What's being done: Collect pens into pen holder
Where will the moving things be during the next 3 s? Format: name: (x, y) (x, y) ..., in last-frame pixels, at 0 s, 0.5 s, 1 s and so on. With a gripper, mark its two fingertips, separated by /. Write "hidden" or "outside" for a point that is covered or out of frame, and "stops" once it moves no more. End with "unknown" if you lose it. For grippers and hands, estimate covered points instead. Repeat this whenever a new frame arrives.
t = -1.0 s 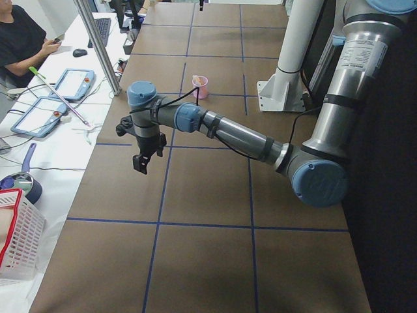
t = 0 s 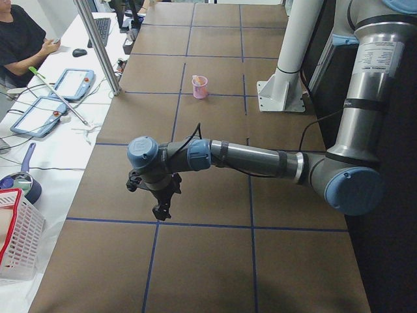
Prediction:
robot's left gripper: (170, 217)/(179, 194) (188, 216)/(196, 193) (189, 213)/(195, 190) (186, 211)/(192, 188) stops

